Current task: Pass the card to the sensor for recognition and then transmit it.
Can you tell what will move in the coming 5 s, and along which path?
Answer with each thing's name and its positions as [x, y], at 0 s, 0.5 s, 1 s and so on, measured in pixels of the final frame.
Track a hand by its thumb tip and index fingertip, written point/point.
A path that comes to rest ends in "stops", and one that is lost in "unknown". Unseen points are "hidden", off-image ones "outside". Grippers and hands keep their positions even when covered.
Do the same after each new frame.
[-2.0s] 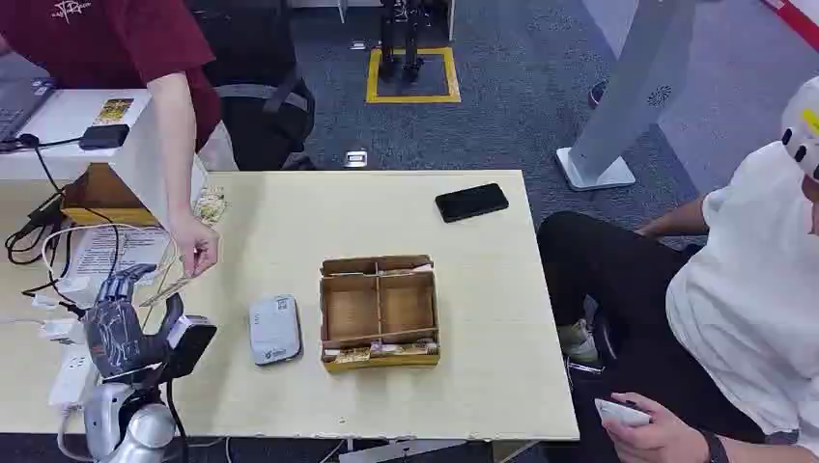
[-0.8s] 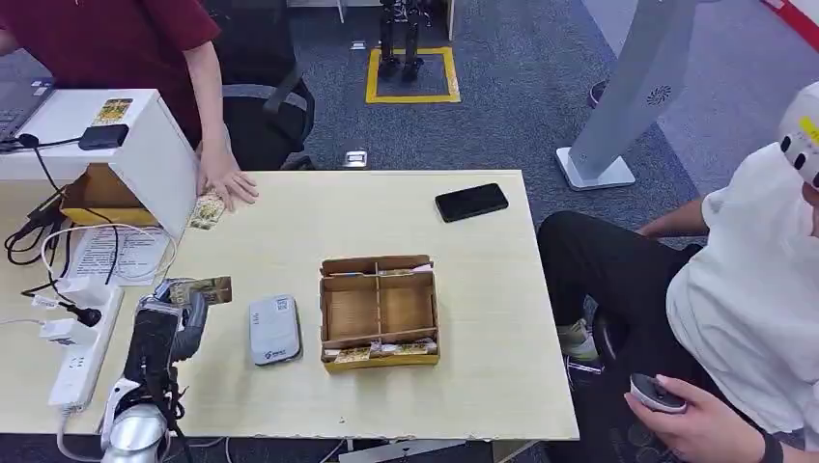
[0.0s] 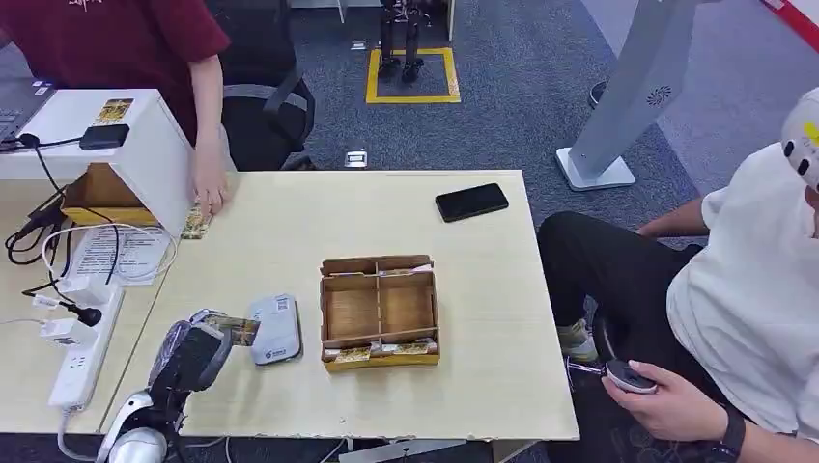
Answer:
gold patterned card: [232, 330] [254, 323] [267, 311] [262, 310] [255, 311] [248, 309] [248, 308] [255, 309] [236, 273] [180, 214] [170, 203]
yellow printed card: [114, 110] [114, 110] [114, 110] [114, 110] [114, 110] [114, 110] [173, 125] [202, 186] [203, 202] stops
pale patterned card: [196, 223] [199, 223] [201, 216] [204, 208] stops
white VR controller: [632, 379] [610, 371] [595, 378] [592, 388] [590, 395] [592, 392] [592, 385] [616, 379] [600, 366] [574, 350] [569, 354]
five-fingered robot hand: [225, 333]/[214, 317] [248, 326]/[237, 311] [261, 314]/[251, 299] [257, 313]/[248, 298] [251, 313]/[241, 298] [245, 311]/[235, 296] [244, 310]/[233, 294] [252, 310]/[240, 295] [232, 276]/[217, 268] [178, 221]/[160, 216] [174, 208]/[157, 204]
human hand on the left: [198, 205]/[205, 219] [184, 233]/[193, 237] [190, 228]/[199, 226] [186, 217]/[197, 218] [189, 215]/[201, 217] [151, 121]/[157, 129] [176, 118]/[192, 125] [201, 177]/[214, 184] [200, 192]/[215, 201] [194, 190]/[208, 203] [182, 182]/[197, 204]
human hand on the right: [631, 363]/[604, 380] [608, 356]/[584, 372] [594, 365]/[570, 381] [589, 376]/[569, 394] [586, 381]/[566, 403] [588, 379]/[569, 403] [591, 373]/[570, 396] [621, 367]/[588, 377] [602, 353]/[568, 363] [570, 334]/[541, 351] [564, 337]/[537, 355]

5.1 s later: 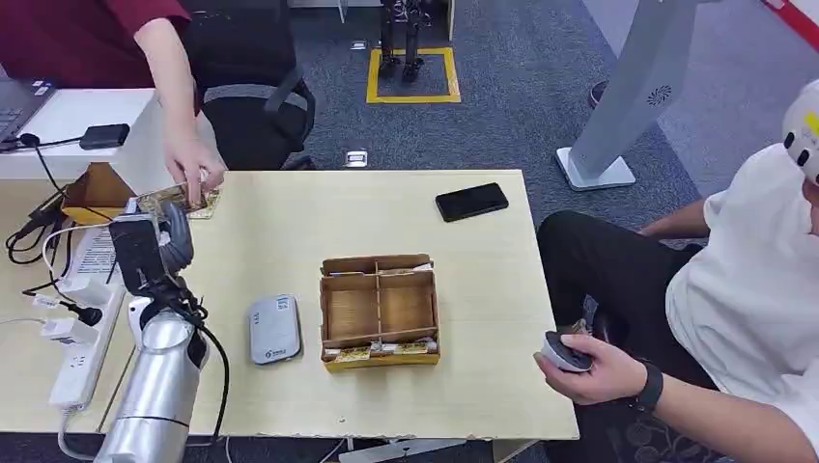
gold patterned card: [168, 201] [175, 189] [211, 206] [209, 203] stops
white VR controller: [568, 354] [663, 339] [761, 327] [718, 307] [674, 287] [649, 286] [636, 295] [633, 297] [633, 298] [636, 296] [644, 291]
five-fingered robot hand: [173, 206]/[156, 202] [197, 208]/[139, 180] [248, 288]/[200, 214] [294, 352]/[280, 285] [340, 416]/[361, 357] [367, 388]/[389, 324] [370, 377]/[390, 314] [364, 375]/[384, 314] [360, 365]/[378, 308] [353, 358]/[363, 331] [351, 358]/[362, 340]
human hand on the left: [179, 180]/[195, 205] [191, 176]/[197, 187] [209, 198]/[225, 198] [202, 205]/[218, 201] [196, 211]/[211, 203] [194, 214]/[211, 206] [196, 208]/[211, 206] [196, 203]/[213, 202] [191, 196]/[211, 196] [192, 199]/[213, 196] [198, 209]/[216, 198]
human hand on the right: [563, 338]/[536, 356] [673, 326]/[628, 326] [781, 325]/[731, 315] [730, 300]/[691, 295] [680, 275]/[651, 275] [655, 278]/[624, 278] [642, 288]/[613, 288] [640, 291]/[612, 292] [642, 294]/[613, 296] [645, 293]/[616, 295] [651, 289]/[621, 290]

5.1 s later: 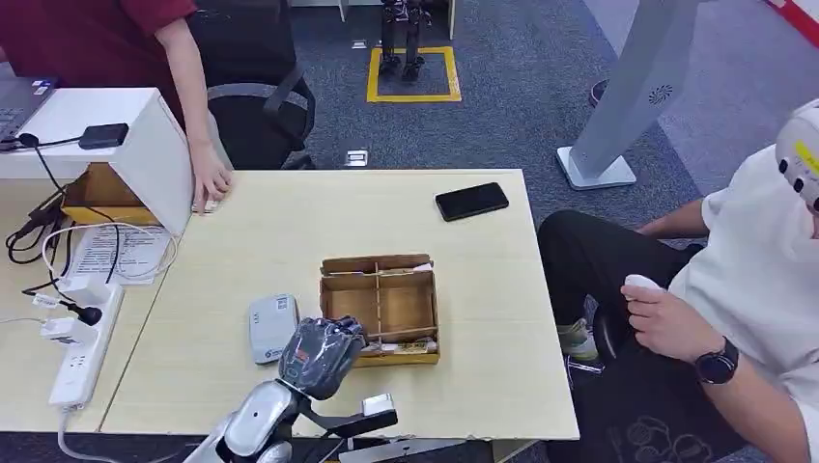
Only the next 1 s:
yellow patterned card: hidden [344, 336] [324, 314]
white VR controller: [645, 290] [677, 274] [672, 269]
five-fingered robot hand: [351, 358]/[362, 342] [346, 348]/[358, 330] [323, 319]/[334, 298]
human hand on the left: [200, 211]/[216, 198] [202, 195]/[220, 195] [203, 184]/[222, 194]
human hand on the right: [653, 288]/[622, 289] [686, 273]/[651, 273] [682, 268]/[646, 269]

